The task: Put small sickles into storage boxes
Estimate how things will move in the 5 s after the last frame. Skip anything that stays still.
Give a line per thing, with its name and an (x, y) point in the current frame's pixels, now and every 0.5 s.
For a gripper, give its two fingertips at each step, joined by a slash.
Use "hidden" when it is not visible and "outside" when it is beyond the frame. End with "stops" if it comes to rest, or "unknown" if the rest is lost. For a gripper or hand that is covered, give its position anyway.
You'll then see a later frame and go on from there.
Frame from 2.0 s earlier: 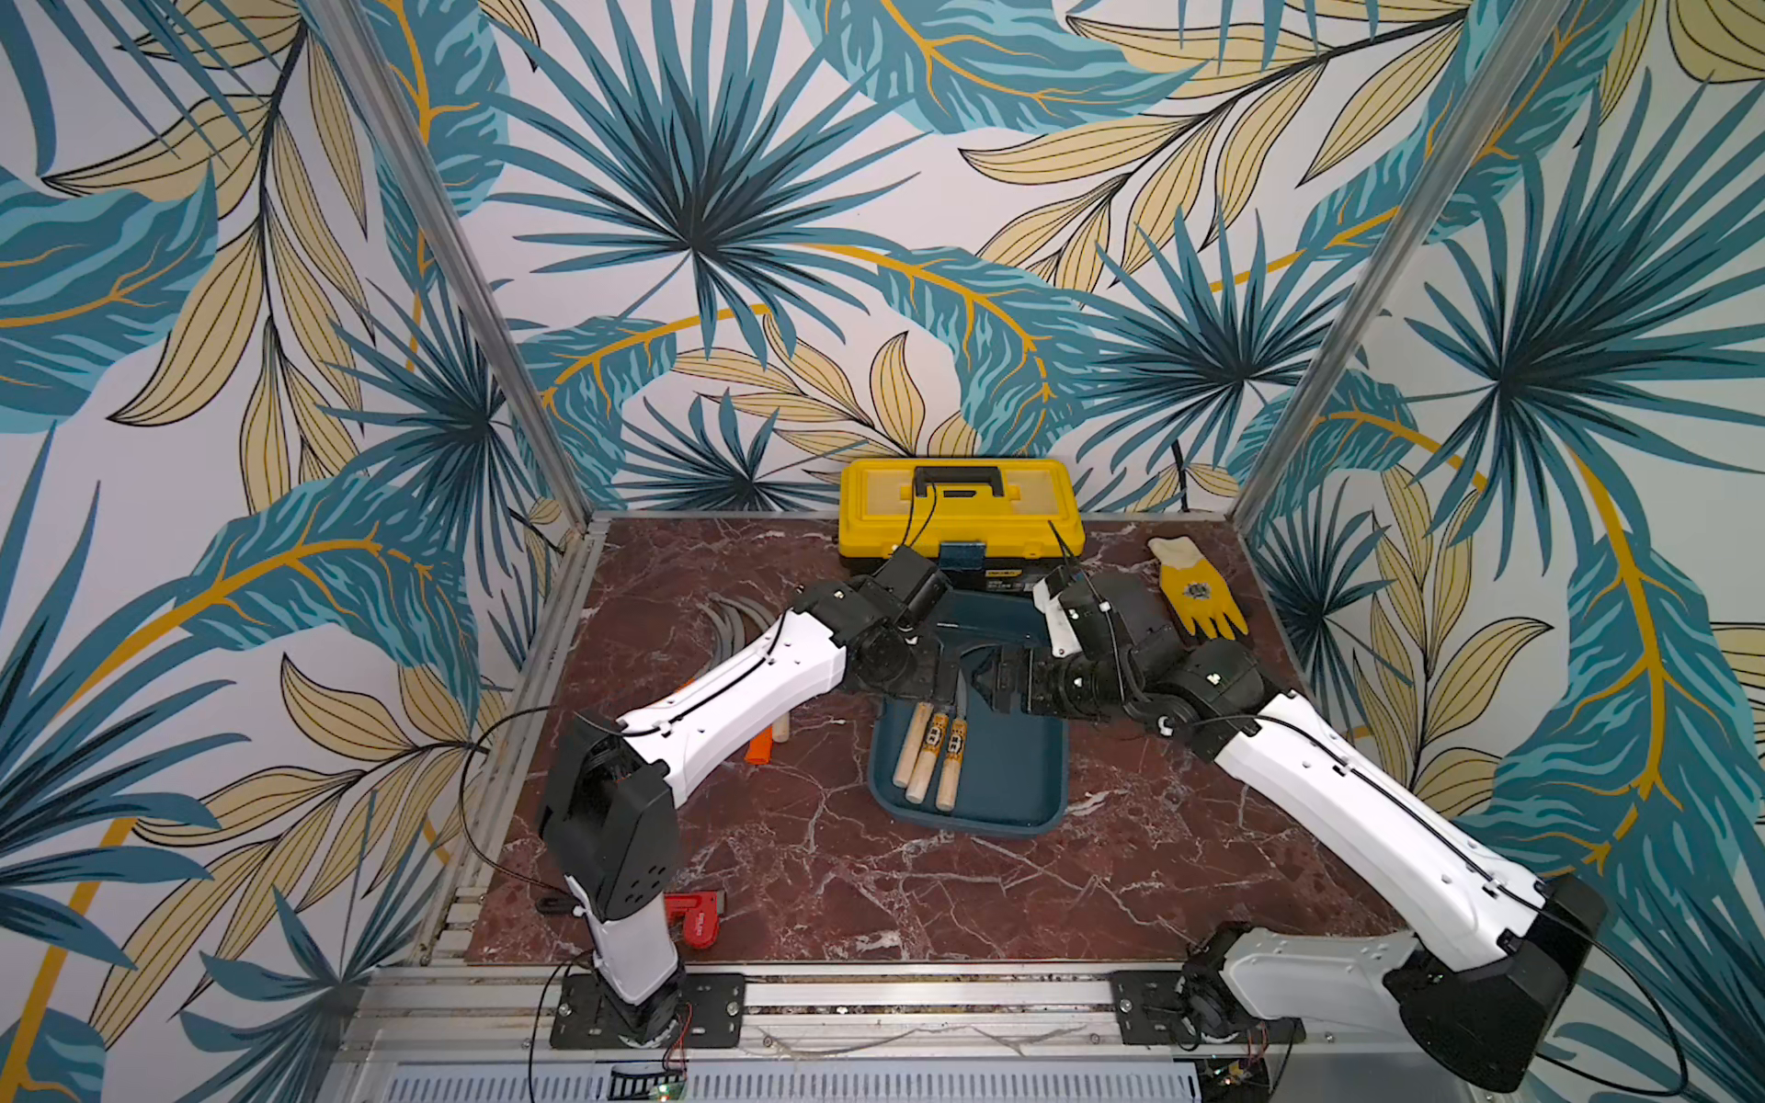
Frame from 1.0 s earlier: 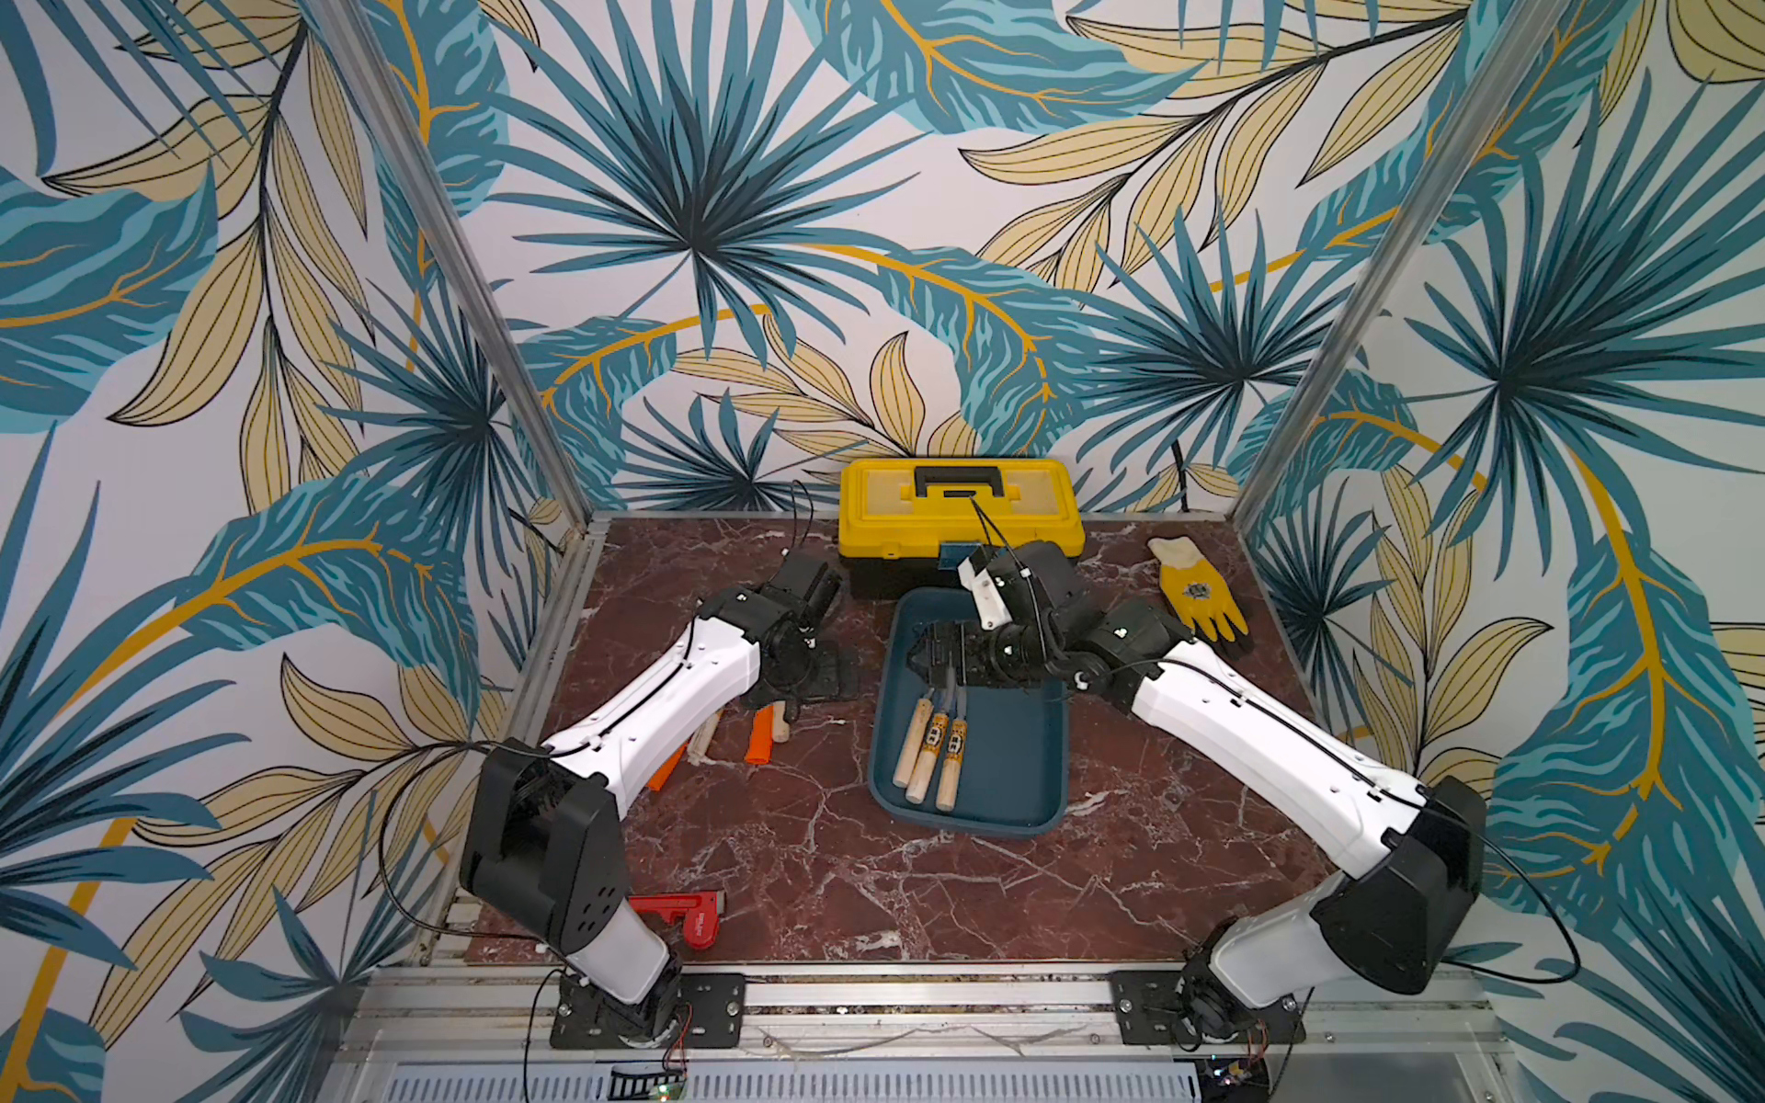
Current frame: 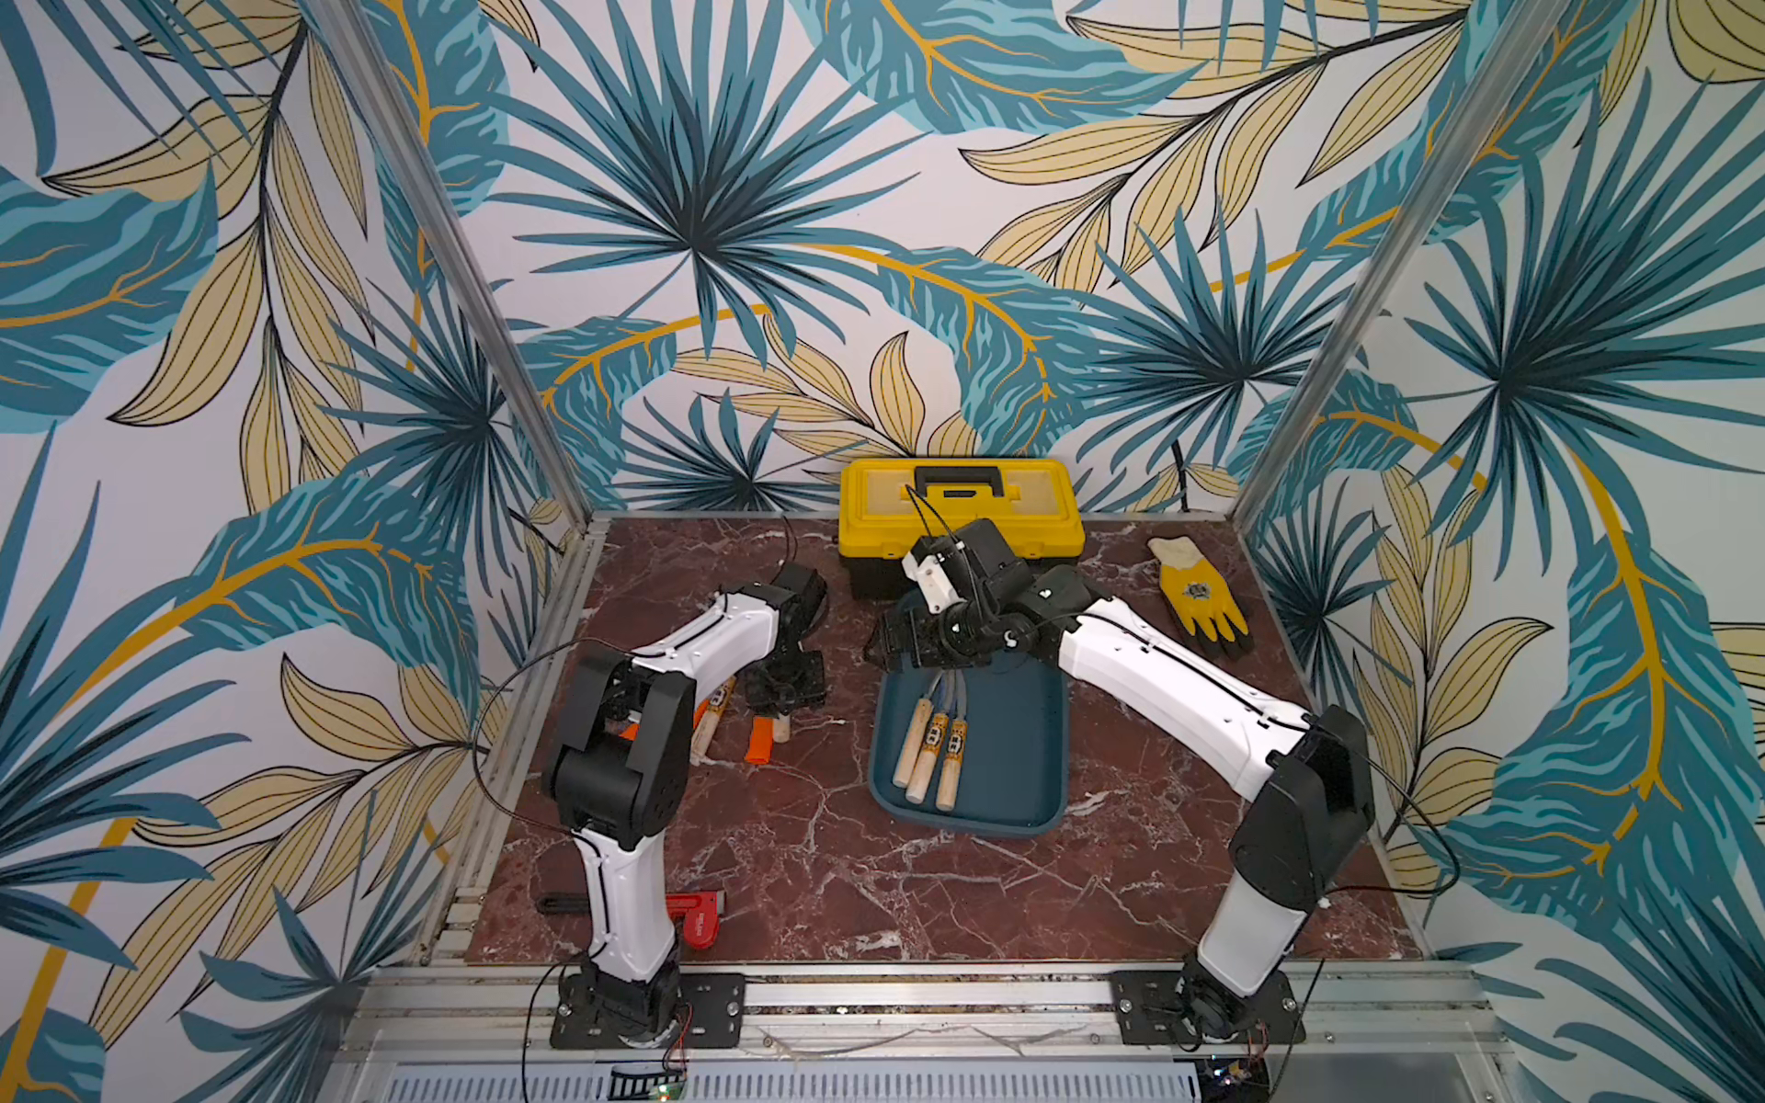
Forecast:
sickle with plain wooden handle: (775, 670) (781, 664) (783, 662) (783, 662) (783, 662) (783, 661) (783, 657) (786, 641) (791, 654) (817, 676) (855, 699)
left gripper: (783, 709)/(816, 684) (781, 700)/(819, 680) (783, 695)/(821, 676) (783, 692)/(816, 676) (783, 695)/(816, 679) (783, 695)/(811, 681) (783, 696)/(811, 682) (783, 685)/(808, 671) (789, 700)/(813, 687) (814, 729)/(838, 718) (848, 756)/(873, 744)
right gripper: (877, 662)/(885, 620) (884, 656)/(892, 611) (893, 651)/(902, 607) (893, 654)/(902, 607) (893, 654)/(902, 607) (893, 654)/(902, 607) (894, 654)/(903, 608) (901, 661)/(910, 614) (921, 678)/(927, 631) (950, 708)/(953, 656) (976, 729)/(982, 674)

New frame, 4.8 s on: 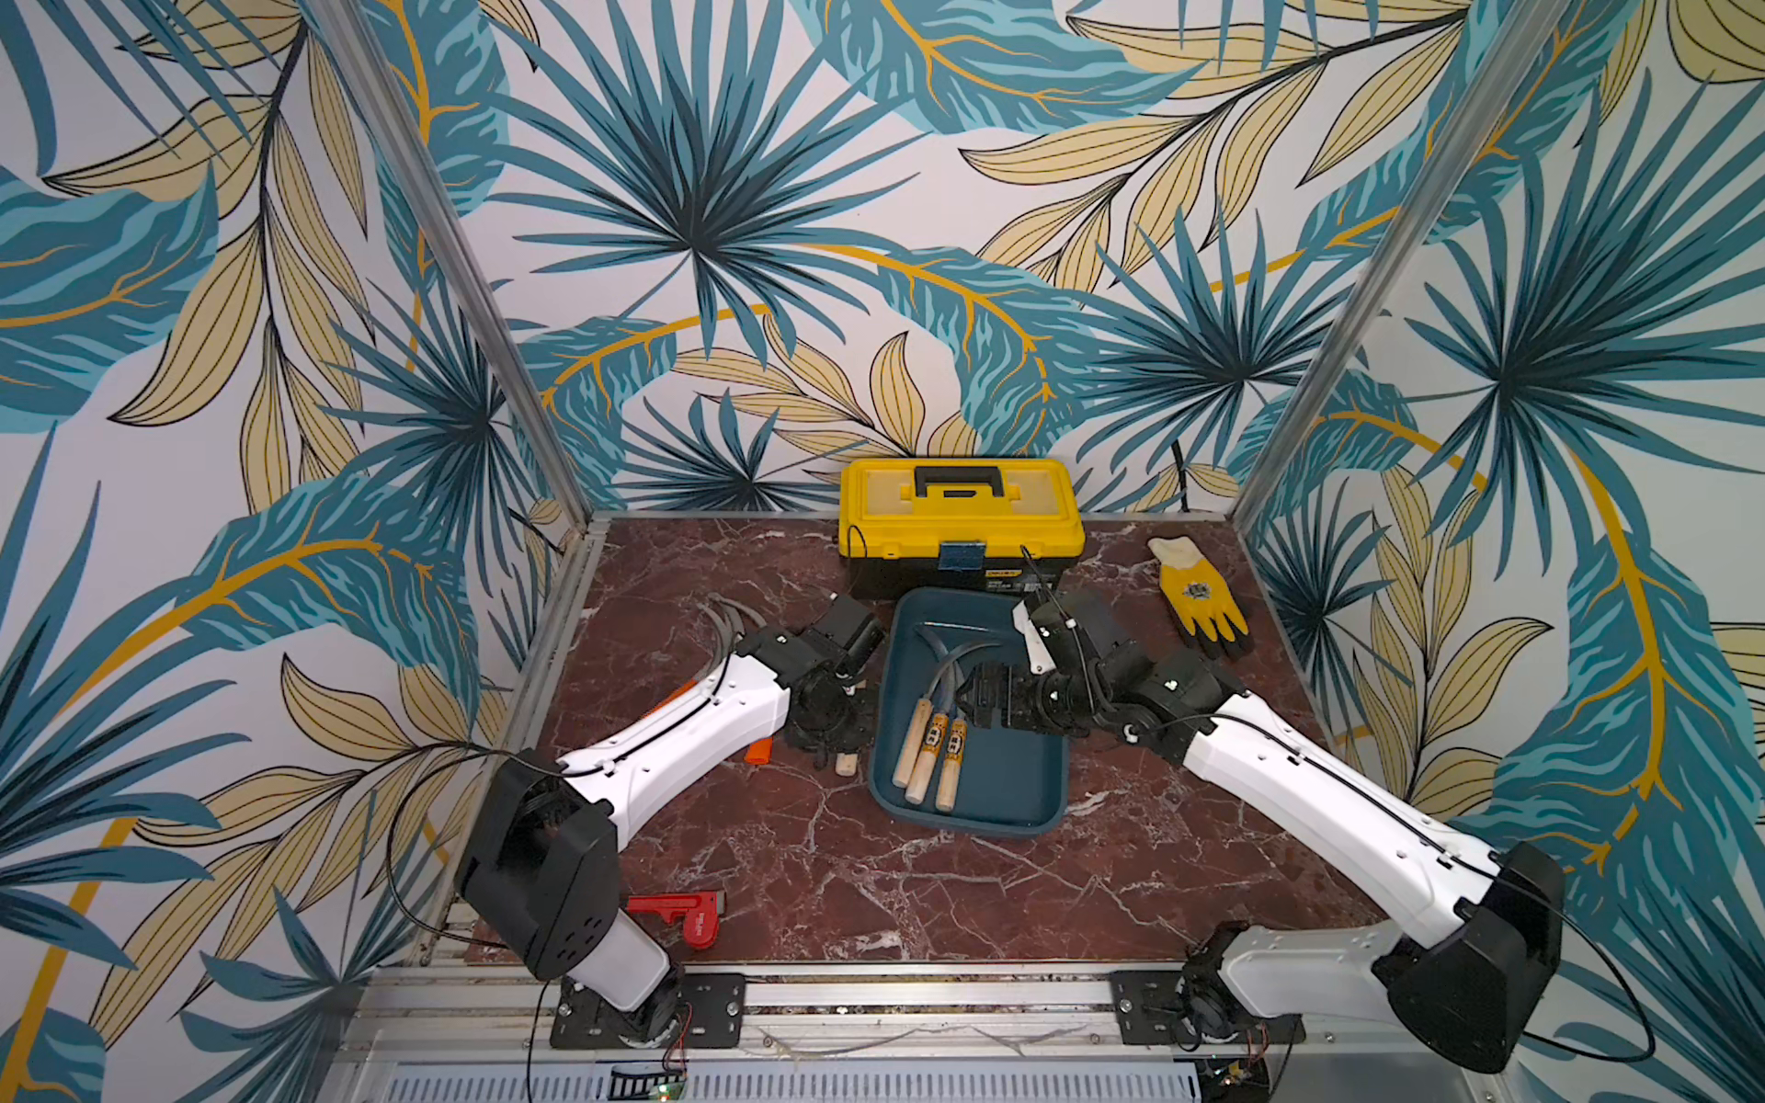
sickle with plain wooden handle: (841, 692) (882, 714) (916, 714) (946, 711) (960, 715) (968, 718) stops
left gripper: (836, 747)/(860, 736) (874, 772)/(899, 761) (905, 772)/(932, 764) (932, 767)/(960, 758) (948, 768)/(975, 760) (957, 769)/(986, 761) (955, 768)/(990, 760) (963, 756)/(1003, 739) (979, 761)/(1001, 720) (929, 736)/(943, 695) (865, 734)/(890, 701)
right gripper: (968, 722)/(974, 667) (993, 742)/(998, 687) (1018, 756)/(1023, 700) (1040, 767)/(1045, 711) (1041, 767)/(1047, 711) (1042, 765)/(1048, 710) (1041, 764)/(1047, 709) (1038, 762)/(1043, 707) (1018, 750)/(1023, 695) (985, 728)/(990, 673) (952, 712)/(959, 659)

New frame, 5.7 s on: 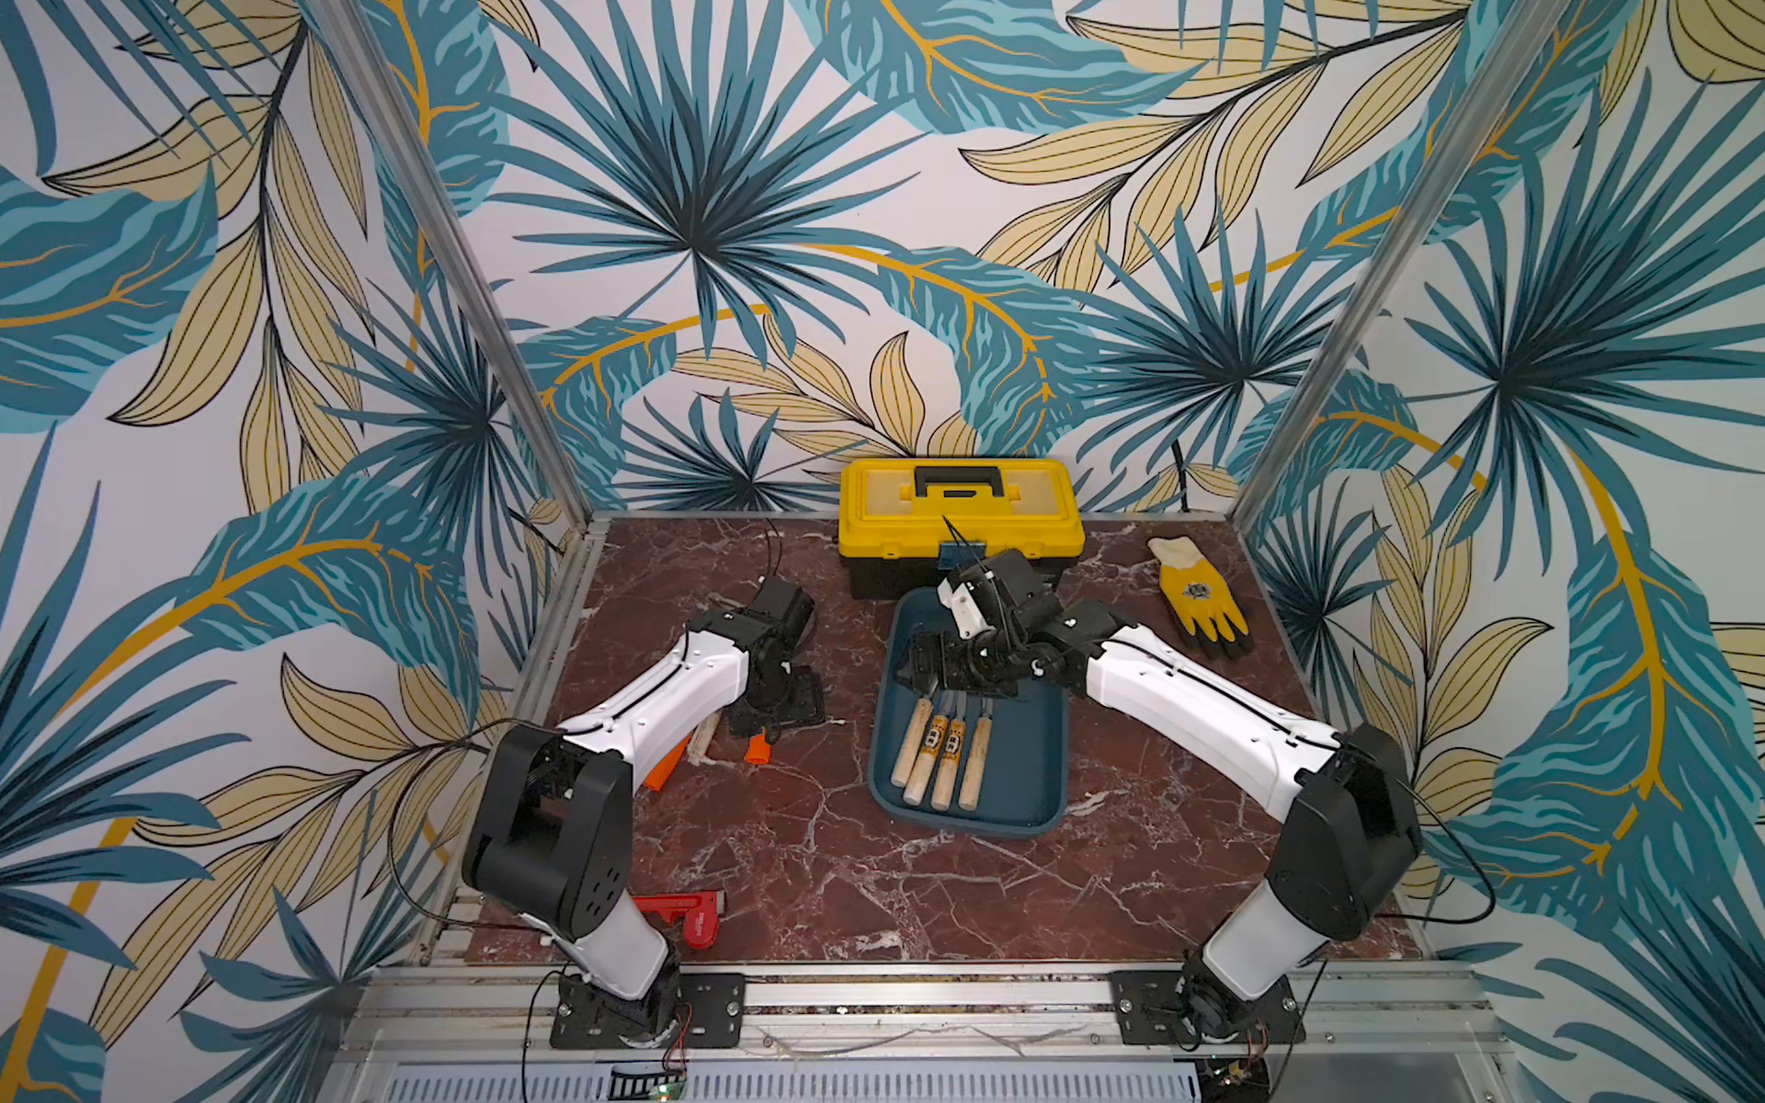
sickle with orange handle: (758, 684) (758, 684) (767, 684) (776, 682) (786, 680) (794, 678) (794, 679) (795, 694) (803, 714) (847, 710) (892, 705)
left gripper: (775, 731)/(816, 709) (753, 736)/(791, 720) (758, 731)/(791, 717) (769, 726)/(799, 714) (780, 722)/(808, 711) (789, 723)/(816, 712) (789, 727)/(816, 716) (789, 749)/(817, 738) (797, 772)/(825, 761) (841, 770)/(868, 760) (884, 768)/(912, 759)
right gripper: (907, 689)/(916, 640) (888, 687)/(899, 640) (880, 681)/(893, 637) (883, 680)/(895, 635) (887, 679)/(898, 634) (898, 683)/(908, 636) (908, 687)/(916, 640) (920, 696)/(928, 649) (940, 709)/(946, 656) (967, 713)/(972, 661) (993, 718)/(999, 665)

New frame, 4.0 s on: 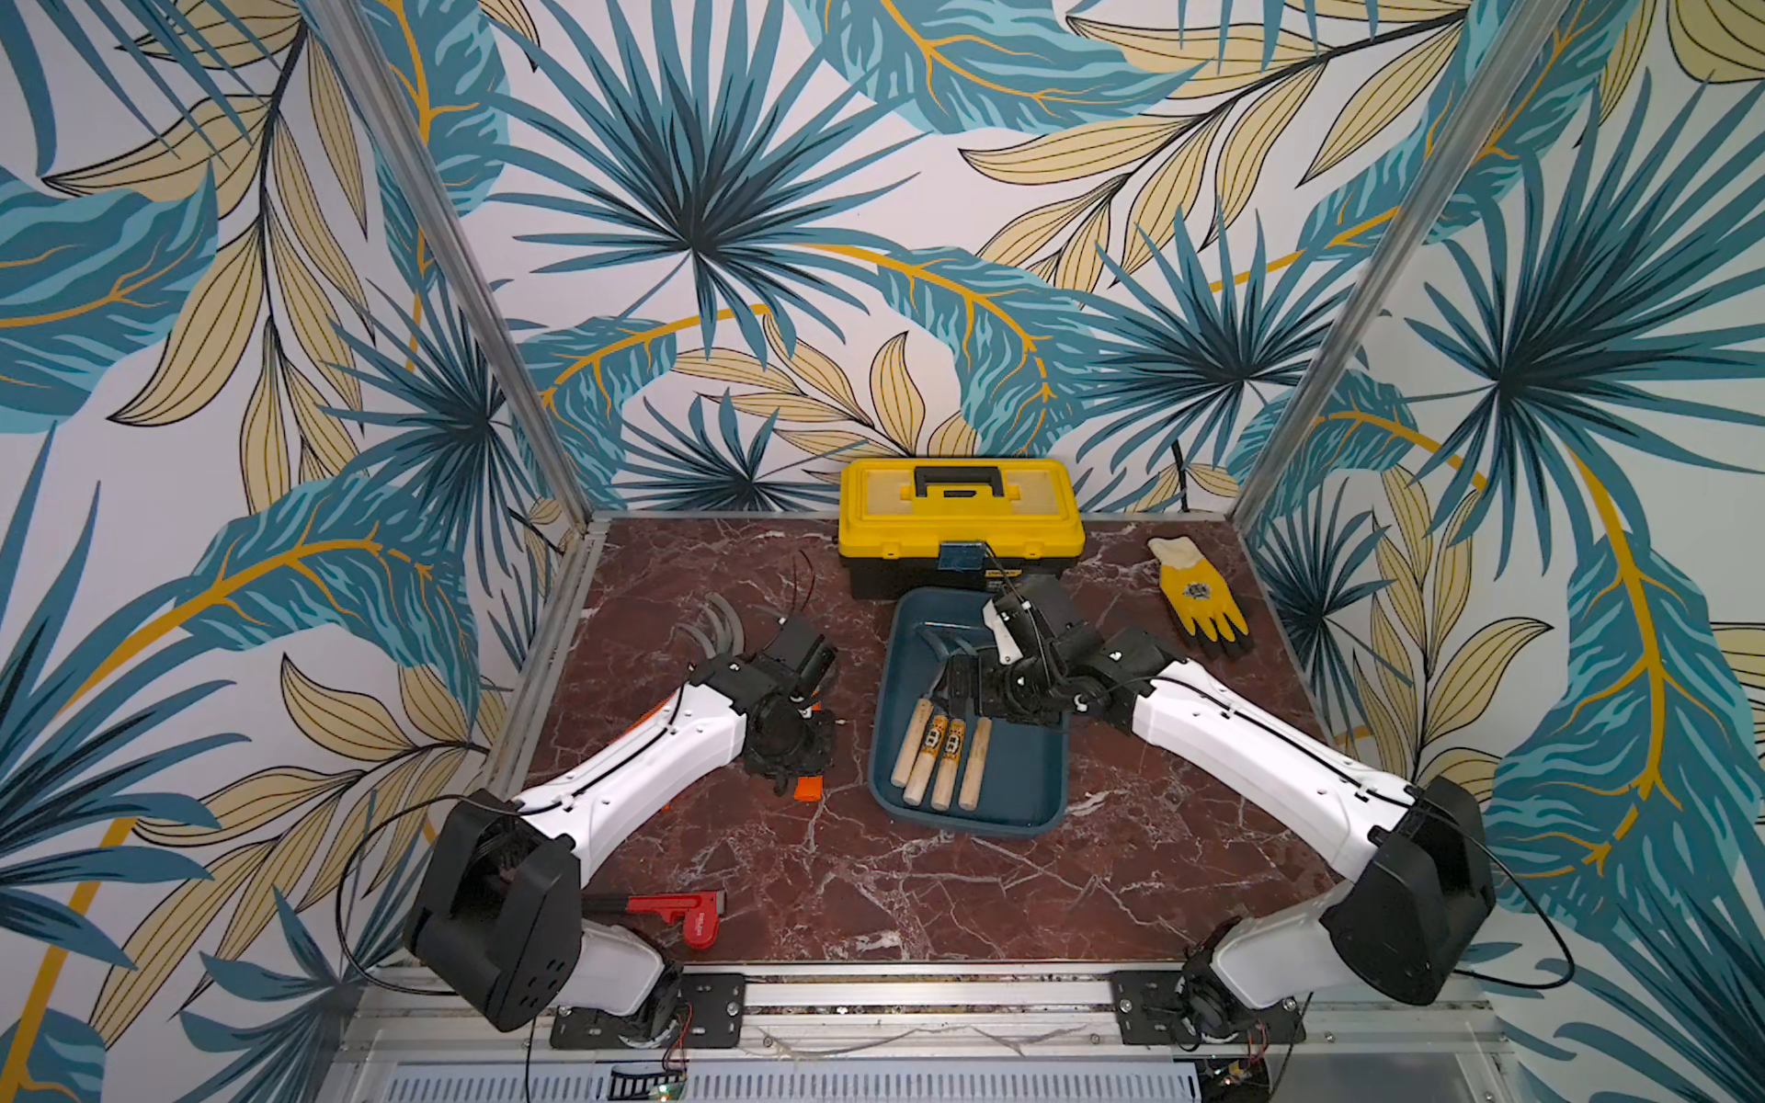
sickle with orange handle: (803, 714) (847, 710) (892, 705) (935, 700) (970, 705) (999, 716) (1015, 725) stops
left gripper: (797, 772)/(825, 761) (841, 770)/(868, 760) (884, 768)/(912, 759) (925, 762)/(953, 756) (959, 763)/(988, 757) (988, 768)/(1018, 760) (998, 763)/(1033, 753) (1004, 750)/(1040, 734) (1005, 723)/(1023, 685) (936, 703)/(941, 657) (846, 701)/(862, 661)
right gripper: (940, 709)/(946, 656) (967, 713)/(972, 661) (993, 718)/(999, 665) (1029, 722)/(1036, 667) (1056, 726)/(1062, 671) (1068, 734)/(1074, 679) (1071, 738)/(1077, 682) (1069, 736)/(1075, 680) (1044, 722)/(1049, 663) (985, 706)/(988, 652) (929, 676)/(934, 628)

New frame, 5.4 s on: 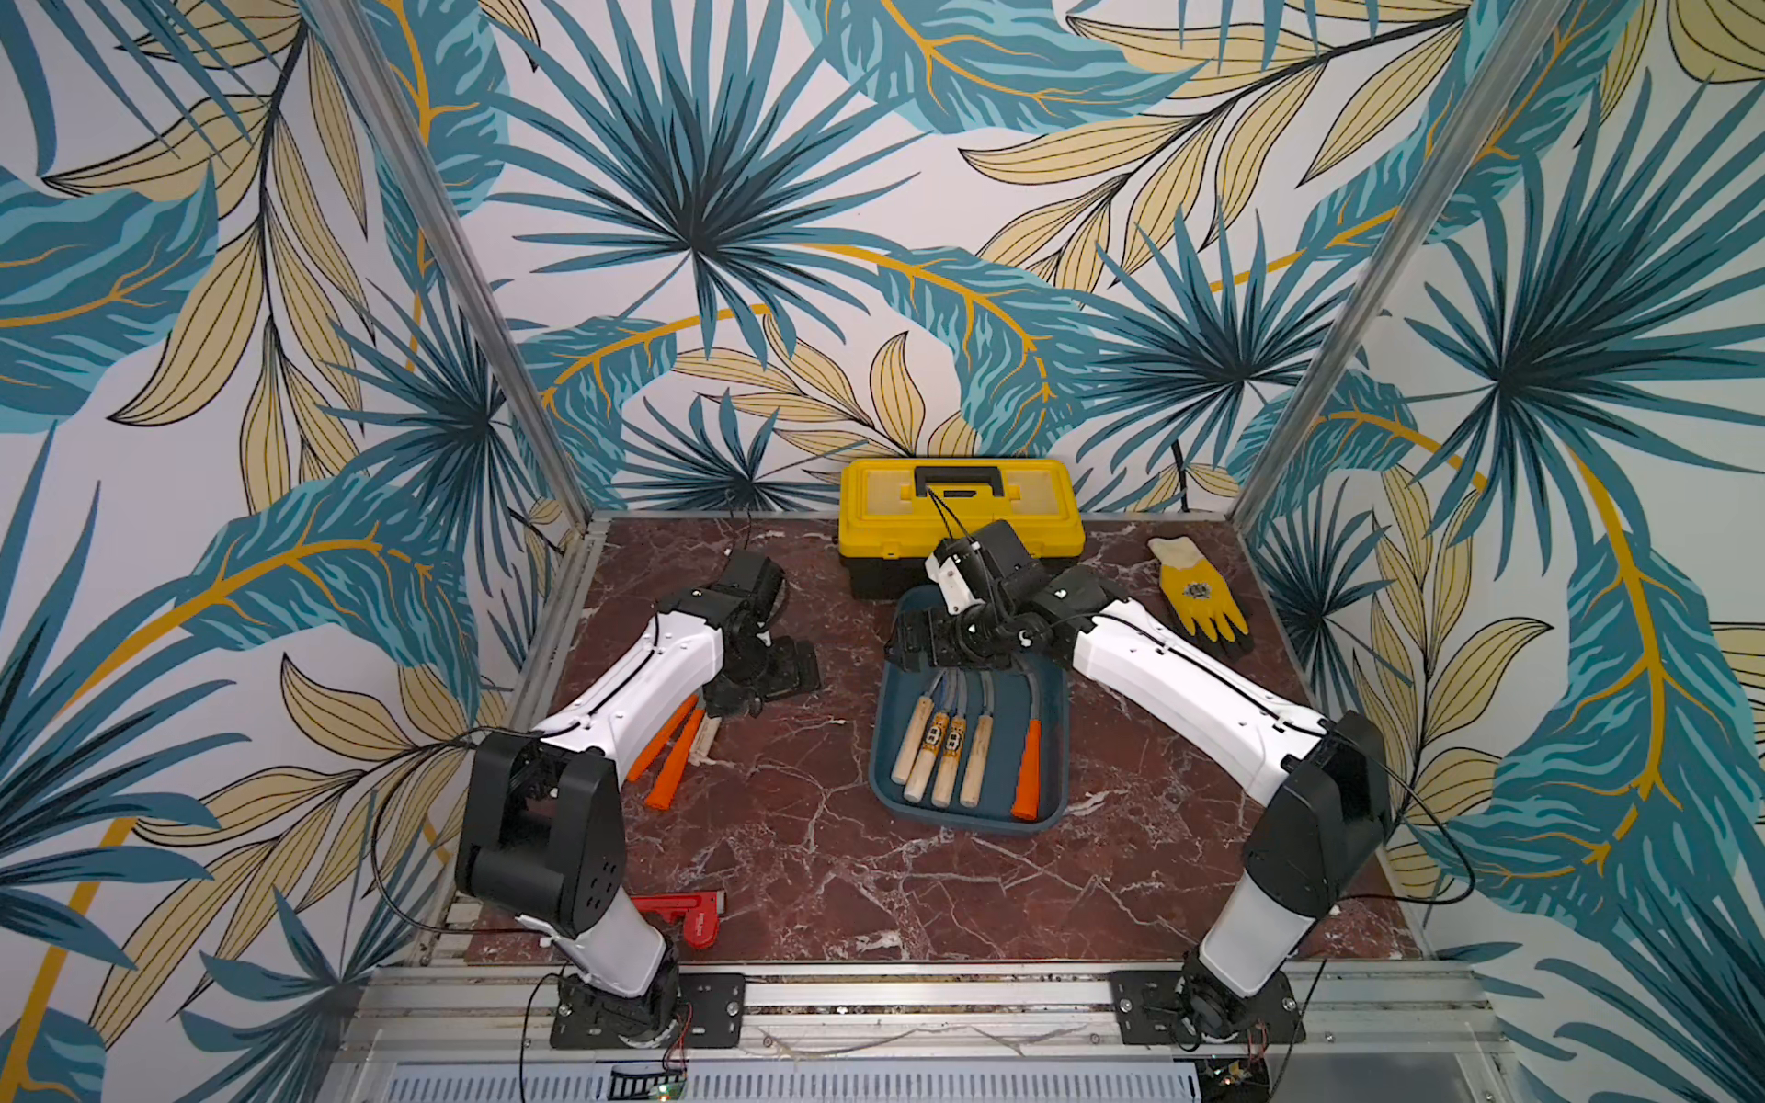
sickle with labelled wooden handle: (720, 681) (720, 681) (724, 681) (742, 679) (772, 676) (786, 689) (798, 701) (820, 711) (862, 707) (910, 706) (946, 706)
left gripper: (791, 695)/(816, 662) (749, 705)/(791, 679) (735, 704)/(780, 683) (740, 708)/(776, 690) (764, 709)/(794, 695) (780, 720)/(808, 706) (792, 733)/(817, 722) (813, 747)/(837, 736) (854, 750)/(879, 739) (902, 747)/(929, 736) (938, 745)/(965, 736)
right gripper: (891, 662)/(902, 618) (877, 662)/(888, 618) (878, 665)/(889, 620) (882, 665)/(892, 620) (888, 665)/(899, 620) (902, 671)/(911, 625) (920, 684)/(926, 635) (942, 698)/(948, 646) (964, 713)/(969, 658) (996, 728)/(1001, 673) (1037, 736)/(1040, 678)

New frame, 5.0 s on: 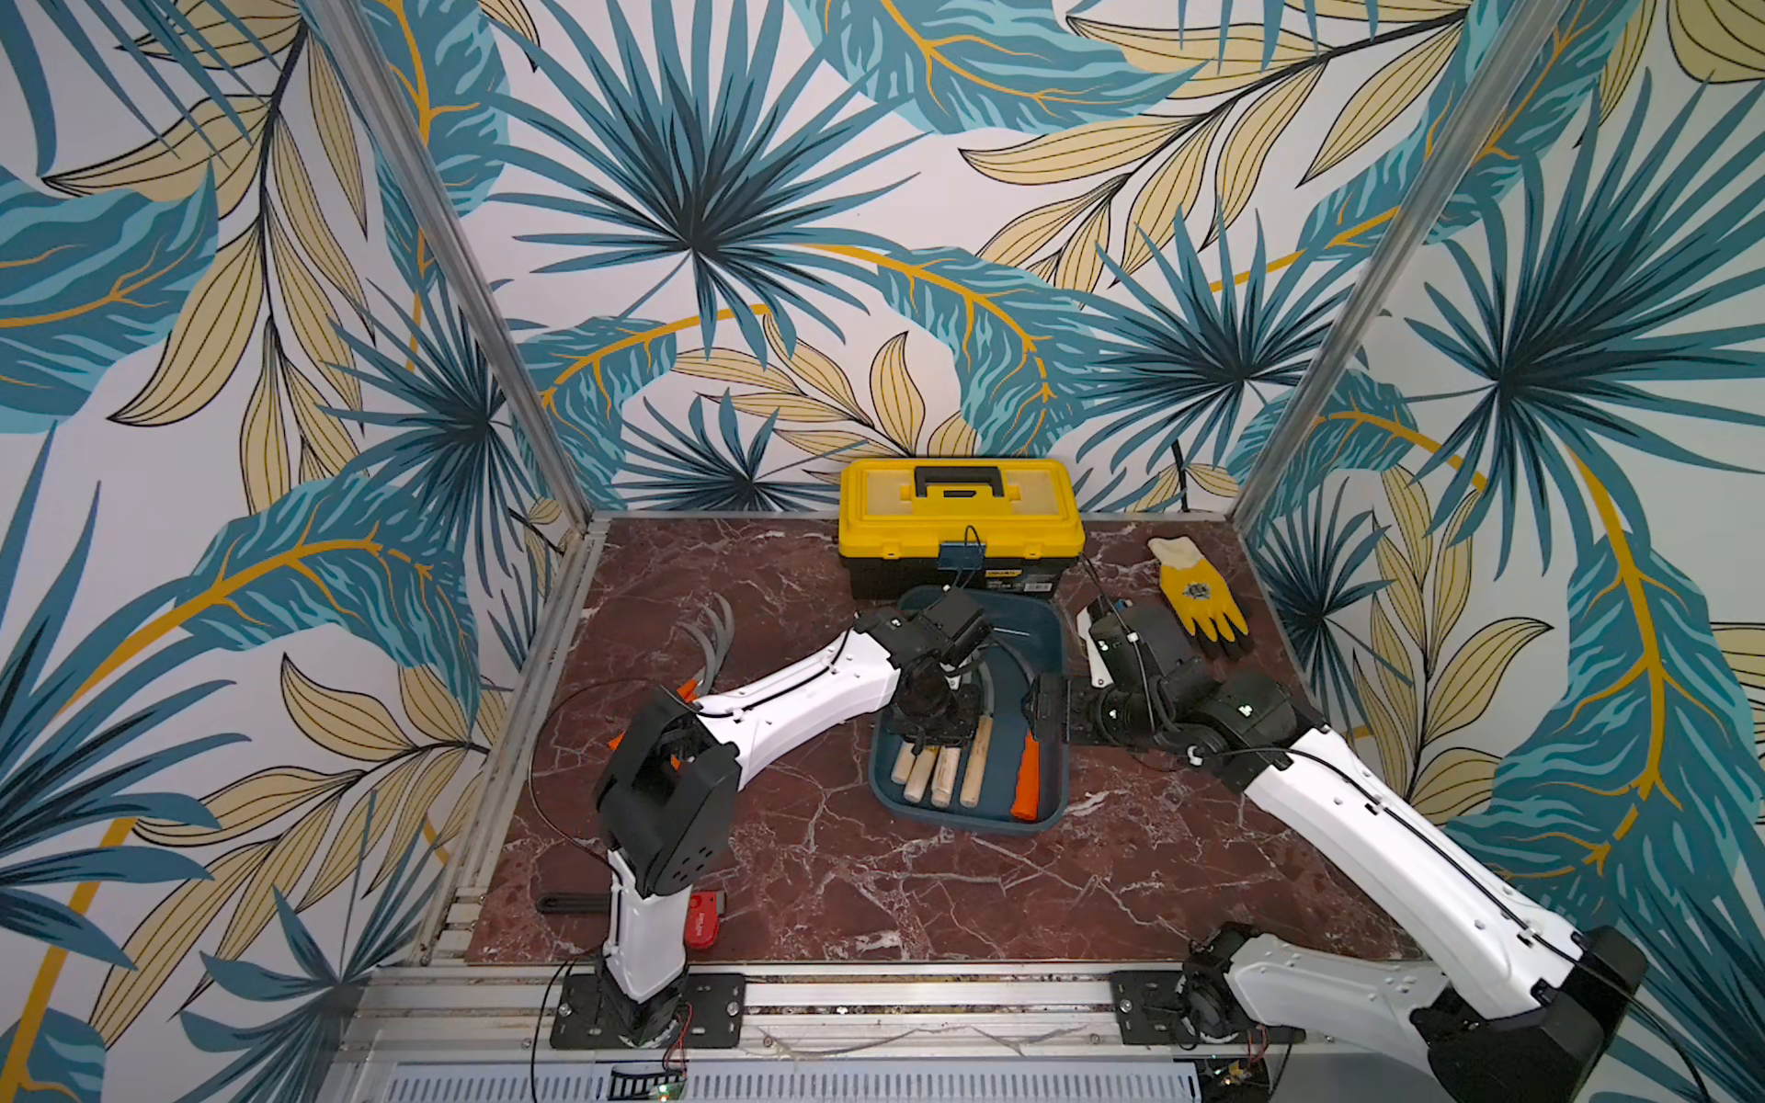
sickle with labelled wooden handle: (946, 706) (971, 706) (987, 713) (993, 719) stops
left gripper: (938, 745)/(965, 736) (962, 742)/(990, 733) (979, 744)/(1004, 736) (986, 742)/(1013, 733) (989, 731)/(1025, 716) (969, 719)/(992, 687) (889, 718)/(904, 675) (830, 719)/(842, 672) (770, 725)/(790, 685) (710, 739)/(746, 706) (684, 761)/(731, 731)
right gripper: (1037, 736)/(1040, 678) (1062, 742)/(1064, 681) (1066, 739)/(1069, 679) (1067, 738)/(1069, 677) (1061, 730)/(1065, 670) (1037, 716)/(1042, 658) (982, 711)/(985, 655) (932, 704)/(936, 652) (889, 700)/(898, 654) (868, 699)/(881, 656) (863, 695)/(877, 654)

